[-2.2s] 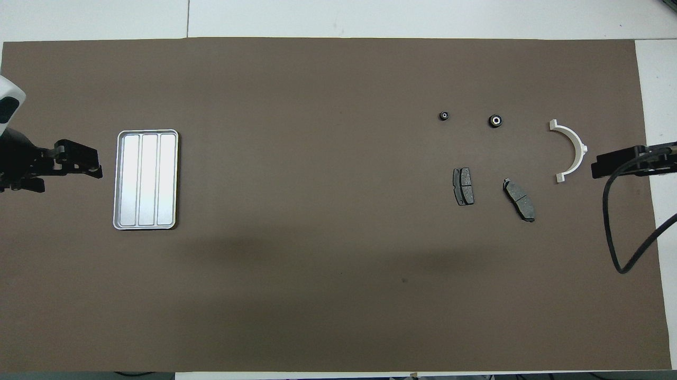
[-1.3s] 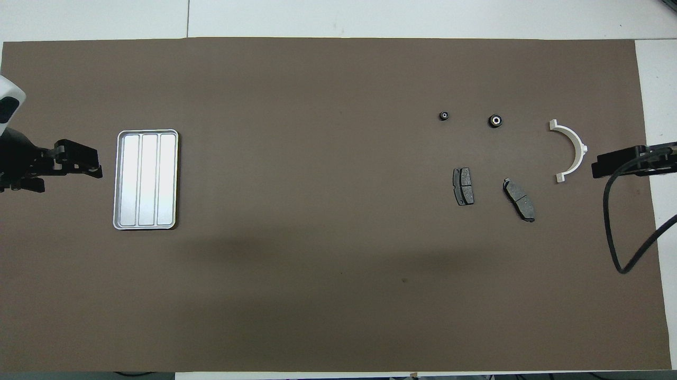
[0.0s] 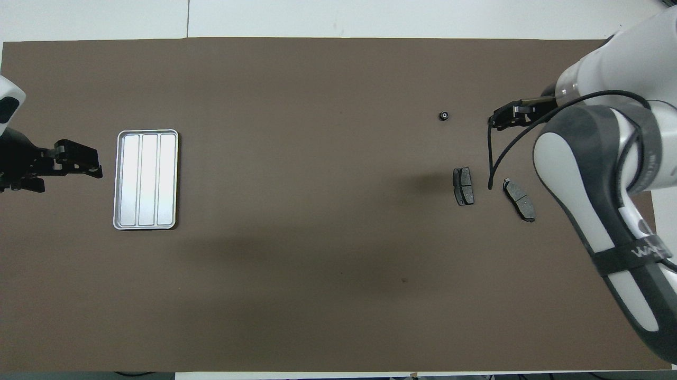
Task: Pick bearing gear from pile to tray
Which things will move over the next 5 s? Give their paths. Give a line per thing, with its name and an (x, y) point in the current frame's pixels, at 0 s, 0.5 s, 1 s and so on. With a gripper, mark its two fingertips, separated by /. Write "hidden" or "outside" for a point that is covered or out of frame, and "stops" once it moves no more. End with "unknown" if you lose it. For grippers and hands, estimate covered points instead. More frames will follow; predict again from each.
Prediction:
robot's right gripper: (549, 124)/(502, 125) (503, 122)/(462, 121) (482, 131)/(446, 126) (471, 121)/(436, 115) (463, 120)/(430, 114) (462, 121)/(431, 114) (459, 118)/(433, 112) (451, 114)/(439, 112) (450, 114)/(441, 112) (453, 123)/(442, 120) (346, 158)/(337, 152)

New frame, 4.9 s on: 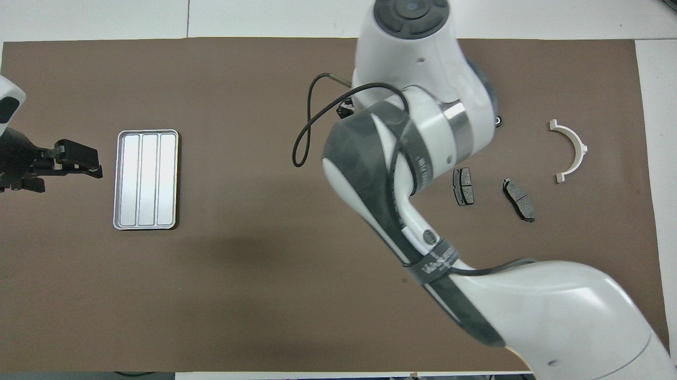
robot's left gripper: (95, 171)/(41, 185) (95, 171)/(41, 185) (95, 171)/(41, 185) (95, 171)/(41, 185) (95, 171)/(41, 185) (96, 172)/(41, 186) (141, 156)/(89, 173) (250, 155)/(207, 172) (298, 159)/(264, 174) (297, 169)/(267, 183) (300, 174)/(274, 187)
robot's right gripper: (371, 148)/(361, 142) (306, 176)/(299, 168) (294, 181)/(287, 174) (293, 184)/(286, 178) (301, 190)/(286, 175) (360, 156)/(329, 131) (479, 101)/(437, 94) (524, 98)/(485, 96) (523, 116)/(486, 114) (518, 122)/(482, 120) (515, 121)/(480, 119)

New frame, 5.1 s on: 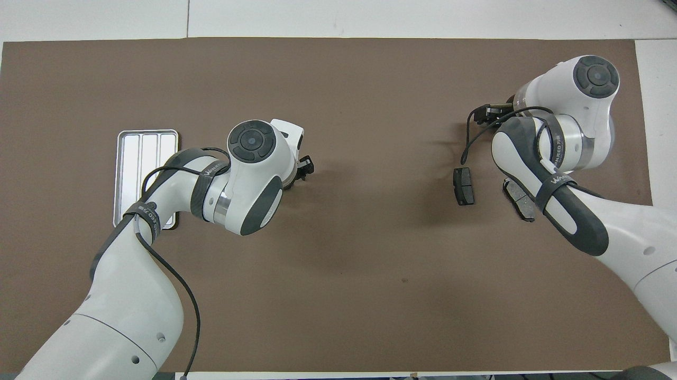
small black bearing gear: (288, 185) hidden (252, 166) (158, 179) (147, 192) (144, 200) stops
robot's left gripper: (300, 175)/(274, 187) (290, 179)/(282, 183) (252, 172)/(243, 176) (158, 180)/(148, 181) (148, 192)/(138, 191) (147, 200)/(138, 199) (144, 202)/(135, 201) (145, 201)/(136, 201) (148, 200)/(139, 200) (156, 195)/(124, 195) (170, 176)/(132, 179)
robot's right gripper: (515, 122)/(479, 120) (512, 123)/(480, 121) (505, 123)/(488, 122) (503, 122)/(490, 121) (506, 118)/(491, 117) (420, 142)/(405, 135) (332, 173)/(319, 162) (313, 181)/(302, 171) (313, 179)/(303, 170) (324, 183)/(306, 167) (367, 152)/(335, 128)

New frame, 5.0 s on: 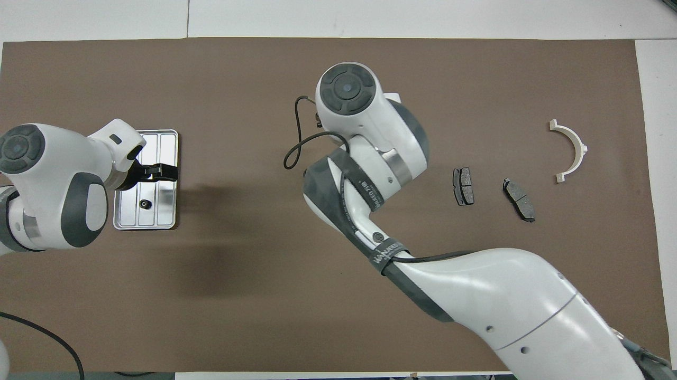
larger black bearing gear: hidden (311, 175) hidden hidden hidden hidden hidden (195, 138) (155, 149) (151, 160) (150, 163)
robot's left gripper: (172, 175)/(134, 179) (277, 164)/(241, 181) (321, 161)/(289, 179) (321, 160)/(293, 176) (320, 164)/(298, 177) (319, 165)/(301, 175) (301, 161)/(289, 167) (171, 141)/(157, 145) (159, 149)/(145, 151) (152, 159)/(139, 161) (154, 161)/(140, 164)
robot's right gripper: (369, 150)/(336, 127) (476, 109)/(429, 97) (542, 97)/(492, 93) (552, 97)/(500, 98) (608, 113)/(552, 118) (655, 148)/(590, 153) (668, 160)/(604, 162) (664, 160)/(601, 163) (661, 162)/(598, 164) (661, 162)/(598, 165) (654, 170)/(592, 172)

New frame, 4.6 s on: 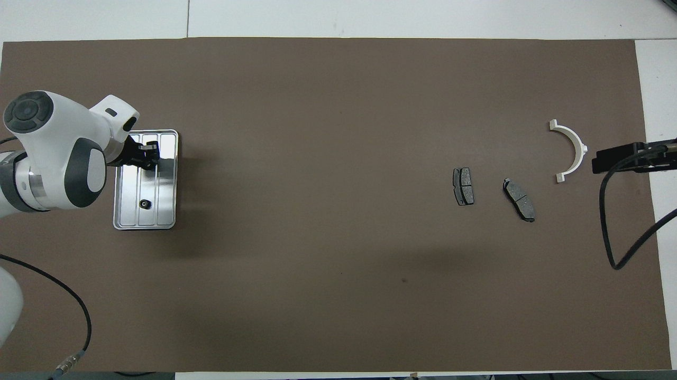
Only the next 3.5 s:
robot's left gripper: (152, 159)/(139, 162) (154, 161)/(140, 164) (137, 146)/(95, 154) (93, 177)/(39, 187) (97, 180)/(43, 189) (90, 173)/(34, 182) (85, 168)/(28, 178) (79, 164)/(22, 174)

